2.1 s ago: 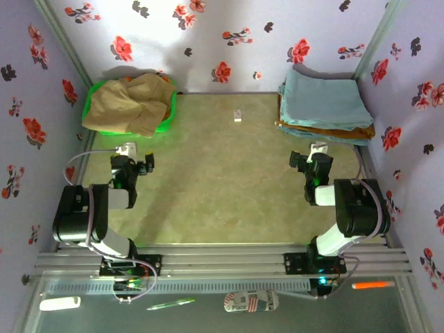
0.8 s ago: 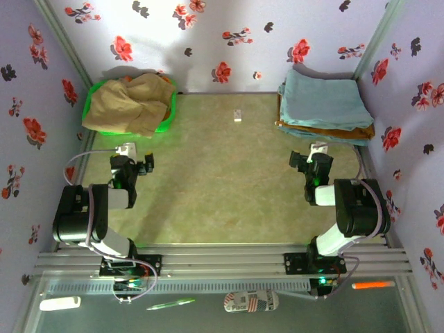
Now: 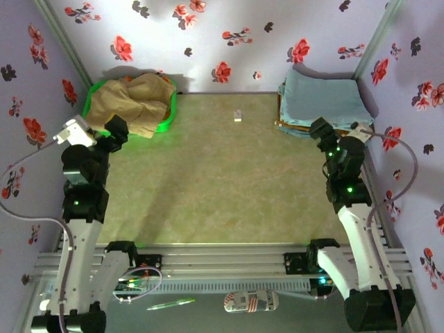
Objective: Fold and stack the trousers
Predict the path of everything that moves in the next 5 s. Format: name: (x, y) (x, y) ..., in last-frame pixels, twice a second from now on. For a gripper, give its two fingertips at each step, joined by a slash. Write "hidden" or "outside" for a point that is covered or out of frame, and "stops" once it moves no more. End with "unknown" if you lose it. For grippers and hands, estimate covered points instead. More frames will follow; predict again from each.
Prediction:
khaki trousers: (130, 105) (130, 105) (131, 103) (133, 98) (156, 126) (190, 177) (192, 191) (192, 191) (193, 191) (205, 200) (225, 209)
robot's left gripper: (91, 127)/(115, 114) (114, 107)/(139, 97) (133, 109)/(153, 106) (137, 100)/(138, 100) (165, 60)/(166, 61) (148, 141)/(177, 149) (178, 163)/(205, 166) (140, 157)/(162, 147) (166, 154)/(166, 154) (200, 125)/(201, 126) (251, 164)/(252, 166)
robot's right gripper: (321, 120)/(340, 135) (289, 137)/(307, 150) (281, 140)/(298, 152) (280, 137)/(298, 149) (281, 135)/(299, 147) (282, 138)/(300, 150) (277, 146)/(295, 157) (274, 150)/(292, 161) (274, 150)/(292, 161) (275, 150)/(294, 162) (294, 149)/(314, 163)

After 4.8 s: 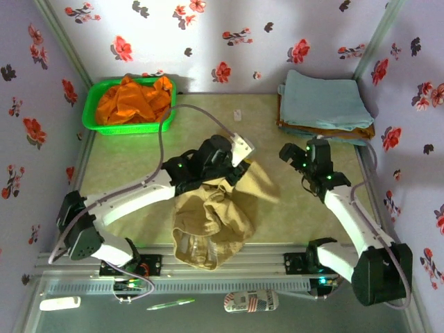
khaki trousers: (219, 210) (232, 207) (232, 207) (231, 207) (226, 205) (226, 205) (226, 204) (228, 199) (225, 192) (222, 191) (210, 187)
robot's left gripper: (248, 160)/(248, 161) (205, 143)/(228, 154) (211, 200)/(230, 212) (209, 210)/(209, 210) (140, 187)/(166, 183) (194, 214)/(210, 224) (202, 230)/(213, 239) (200, 224)/(201, 225) (175, 189)/(176, 190) (160, 178)/(160, 178) (147, 170)/(148, 170)
robot's right gripper: (287, 150)/(307, 163) (294, 153)/(314, 167) (286, 161)/(307, 173) (284, 166)/(304, 177) (272, 173)/(292, 182) (274, 174)/(295, 183) (274, 175)/(295, 183) (277, 180)/(296, 188) (278, 198)/(295, 206) (289, 214)/(291, 216) (298, 173)/(299, 173)

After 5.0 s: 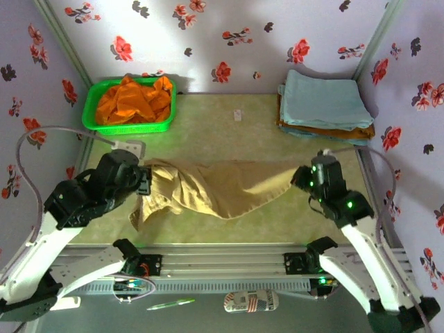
khaki trousers: (210, 187) (202, 168) (198, 160) (198, 160) (196, 159) (210, 153) (208, 171) (209, 175) (210, 179) stops
robot's left gripper: (147, 169)/(148, 169) (126, 151)/(127, 151) (121, 164)/(139, 148) (138, 208)/(156, 195) (148, 193)/(149, 193) (140, 173)/(140, 173) (138, 192)/(143, 189) (145, 189)/(159, 178) (160, 185)/(173, 175) (159, 184)/(172, 174) (156, 184)/(170, 174)
robot's right gripper: (299, 172)/(299, 172) (272, 108)/(273, 109) (254, 133)/(268, 137) (246, 193)/(260, 196) (258, 184)/(258, 184) (303, 149)/(303, 149) (309, 169)/(317, 172) (309, 170)/(322, 180) (319, 177)/(324, 185) (320, 179)/(322, 184) (323, 170)/(327, 180)

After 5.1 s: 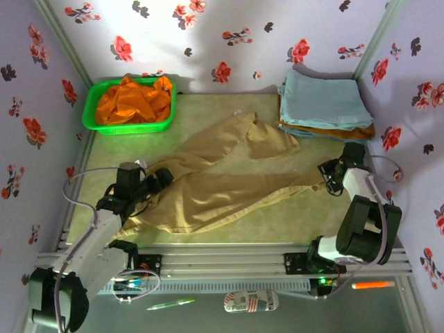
khaki trousers: (210, 182) (210, 182) (209, 181) (207, 177) (212, 179) (215, 180) (219, 181) (225, 184) stops
robot's left gripper: (156, 185)/(170, 175) (157, 186)/(171, 176) (157, 186)/(170, 176) (156, 184)/(170, 173) (158, 185)/(171, 176) (183, 199)/(198, 193) (186, 209)/(199, 202) (164, 229)/(180, 219) (135, 175)/(157, 163) (123, 200)/(144, 188) (132, 198)/(134, 197)
robot's right gripper: (322, 171)/(327, 182) (320, 177)/(322, 182) (323, 170)/(323, 170) (329, 116)/(329, 116) (337, 191)/(347, 207) (317, 176)/(319, 178) (328, 186)/(328, 186) (341, 186)/(341, 186) (269, 156)/(273, 159) (260, 155)/(266, 160) (260, 155)/(266, 159)

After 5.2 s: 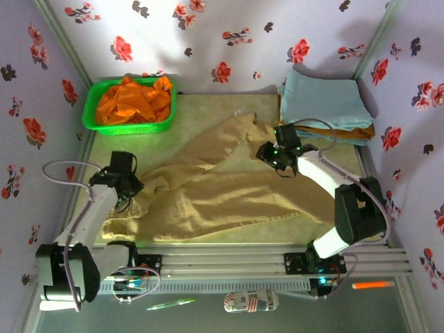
robot's left gripper: (129, 191)/(129, 191) (101, 148)/(113, 140) (135, 159)/(151, 147) (143, 199)/(153, 186) (132, 201)/(142, 185) (132, 197)/(143, 182) (141, 177)/(155, 167) (185, 157)/(201, 157) (207, 160)/(219, 163) (208, 166)/(208, 166) (203, 152)/(204, 152)
robot's right gripper: (260, 155)/(266, 159) (258, 159)/(265, 163) (261, 165)/(262, 166) (265, 188)/(265, 188) (257, 156)/(269, 160) (268, 164)/(268, 164) (316, 176)/(316, 176) (320, 179)/(320, 179) (318, 177)/(318, 177) (318, 175)/(318, 175) (322, 168)/(323, 168)

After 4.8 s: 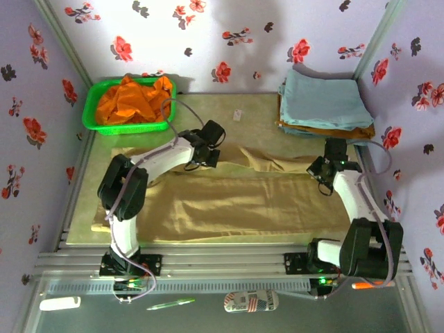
robot's left gripper: (207, 160)/(207, 160) (195, 139)/(195, 139) (188, 135)/(189, 136) (186, 120)/(204, 118) (167, 159)/(187, 154) (149, 191)/(168, 183) (143, 194)/(163, 185) (143, 192)/(162, 183) (120, 177)/(139, 160) (114, 165)/(127, 152) (121, 155)/(124, 153)
robot's right gripper: (318, 174)/(318, 174) (329, 158)/(329, 158) (331, 160)/(331, 160) (329, 135)/(339, 148) (294, 160)/(303, 168) (304, 159)/(308, 165) (308, 159)/(309, 160) (315, 132)/(319, 139) (273, 143)/(275, 144) (262, 157)/(268, 162) (263, 151)/(271, 157)

